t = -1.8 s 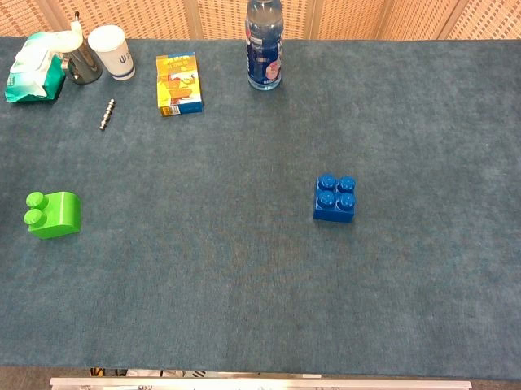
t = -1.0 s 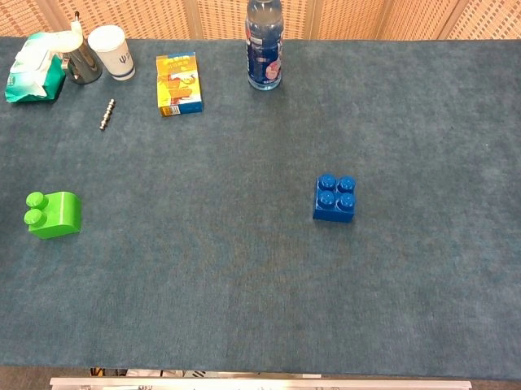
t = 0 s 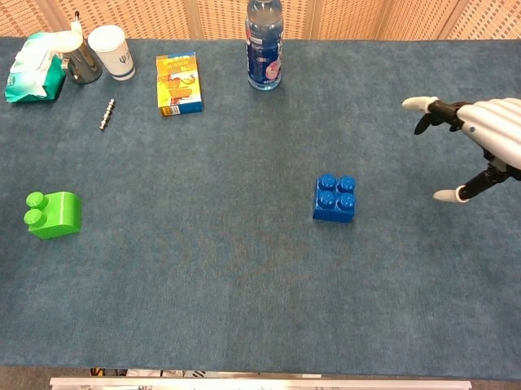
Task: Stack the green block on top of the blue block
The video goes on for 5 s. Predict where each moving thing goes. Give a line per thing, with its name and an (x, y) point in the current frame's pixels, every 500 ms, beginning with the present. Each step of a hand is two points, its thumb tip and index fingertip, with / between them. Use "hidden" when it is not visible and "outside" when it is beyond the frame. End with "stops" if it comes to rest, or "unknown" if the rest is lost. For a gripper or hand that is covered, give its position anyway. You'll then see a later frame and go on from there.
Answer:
blue block: (335, 198) (335, 198) (335, 198) (333, 202) (329, 196) (303, 175) (253, 168) (219, 174) (210, 178) stops
right robot hand: (435, 196)/(404, 104) (383, 206)/(344, 135) (355, 216)/(314, 153) (344, 228)/(300, 168) (334, 216)/(299, 172) (307, 192)/(277, 156) (257, 184)/(226, 151) (223, 190)/(193, 159) (212, 193)/(184, 164) (211, 194)/(183, 163) (226, 174)/(186, 124)

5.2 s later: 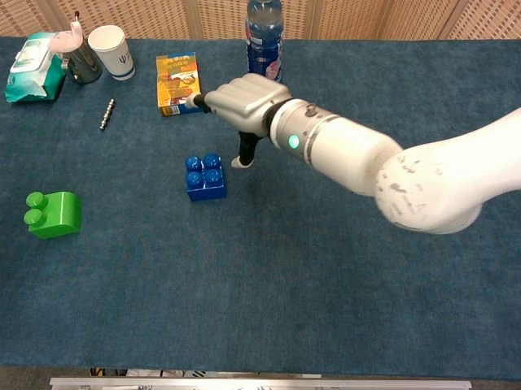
blue block: (206, 178) (206, 178) (206, 178) (206, 178) (206, 178) (206, 178) (206, 178) (206, 178) (206, 178) (204, 178) (194, 178)
green block: (54, 214) (54, 214) (54, 214) (54, 214) (53, 210) (59, 200) (73, 176) (85, 162) (73, 169) (64, 171) (57, 171)
left robot hand: outside (15, 228)/(33, 144) (37, 235)/(51, 159) (47, 234)/(54, 174) (48, 230)/(47, 183) (54, 220)/(50, 179) (69, 198)/(65, 155) (81, 185)/(77, 140) (69, 191)/(64, 146) (61, 194)/(57, 148) (54, 194)/(50, 149)
right robot hand: (233, 164)/(187, 104) (308, 93)/(259, 15) (330, 91)/(283, 9) (334, 96)/(289, 14) (341, 91)/(297, 7) (343, 90)/(301, 6) (349, 99)/(304, 15) (354, 132)/(305, 57) (312, 174)/(257, 115) (279, 200)/(224, 151) (254, 210)/(198, 159)

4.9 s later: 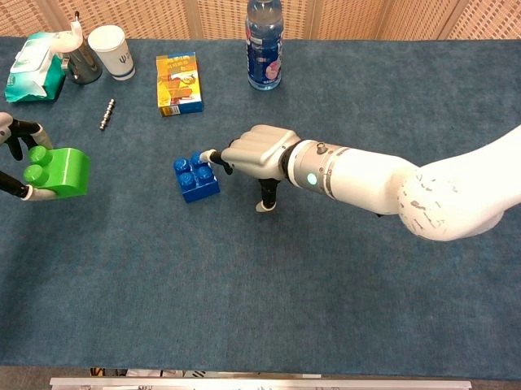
green block: (58, 172) (63, 167) (94, 157) (123, 151) (138, 150) (156, 150) (160, 149) (165, 154) (172, 156) (162, 150) (144, 145)
left robot hand: (55, 195)/(50, 149) (59, 190)/(55, 144) (91, 180)/(84, 135) (122, 173)/(112, 130) (138, 170)/(123, 128) (157, 169)/(140, 128) (163, 167)/(141, 127) (169, 172)/(145, 132) (175, 174)/(151, 135) (166, 170)/(142, 129) (147, 165)/(126, 123)
right robot hand: (257, 209)/(201, 158) (257, 193)/(203, 139) (323, 110)/(270, 37) (399, 81)/(352, 6) (426, 76)/(382, 0) (435, 74)/(390, 0) (437, 71)/(393, 0) (442, 72)/(397, 0) (443, 79)/(396, 3) (405, 119)/(346, 48) (353, 162)/(283, 102)

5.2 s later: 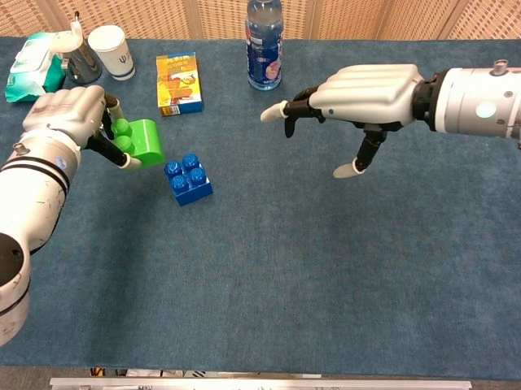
green block: (138, 143) (121, 135) (109, 135) (90, 138) (69, 140) (61, 141) (69, 143) (109, 147) (138, 151) (153, 156) (168, 162)
left robot hand: (140, 164)/(121, 121) (122, 155)/(105, 112) (109, 156)/(94, 112) (90, 159)/(74, 115) (70, 160)/(52, 116) (63, 161)/(43, 118) (70, 164)/(53, 119) (107, 168)/(95, 123) (135, 172)/(124, 126) (151, 178)/(139, 132) (167, 183)/(153, 138)
right robot hand: (335, 174)/(262, 119) (278, 175)/(207, 126) (237, 181)/(173, 139) (232, 178)/(174, 137) (225, 180)/(169, 138) (219, 188)/(164, 146) (226, 176)/(173, 130) (269, 114)/(220, 56) (307, 81)/(261, 17) (319, 81)/(273, 17) (323, 82)/(278, 20)

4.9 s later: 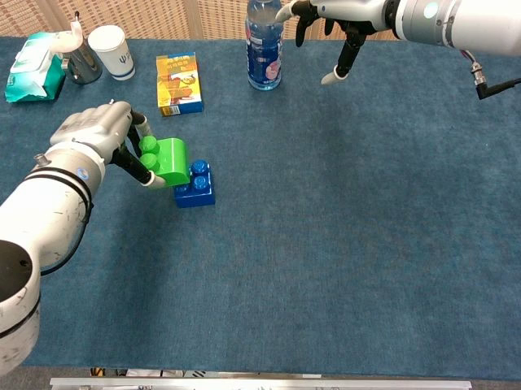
green block: (164, 162) (180, 163) (182, 168) (187, 169) (188, 171) (187, 175) (186, 175) (187, 175) (190, 170) stops
left robot hand: (164, 183)/(151, 137) (180, 185)/(164, 140) (182, 188)/(166, 144) (187, 189)/(171, 144) (188, 191)/(172, 146) (188, 196)/(173, 150) (187, 196)/(173, 151) (188, 196)/(174, 150) (185, 185)/(172, 114) (169, 166)/(154, 87) (127, 121)/(114, 50)
right robot hand: (322, 82)/(277, 19) (326, 83)/(281, 22) (331, 84)/(287, 23) (332, 84)/(289, 24) (335, 84)/(292, 24) (338, 82)/(294, 22) (338, 81)/(296, 20) (339, 80)/(296, 19) (340, 77)/(299, 16) (361, 62)/(320, 0) (419, 44)/(379, 0)

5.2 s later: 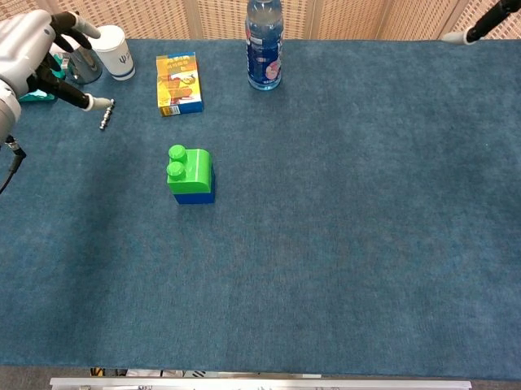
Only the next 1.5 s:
left robot hand: (110, 103)/(99, 35) (56, 103)/(44, 37) outside outside

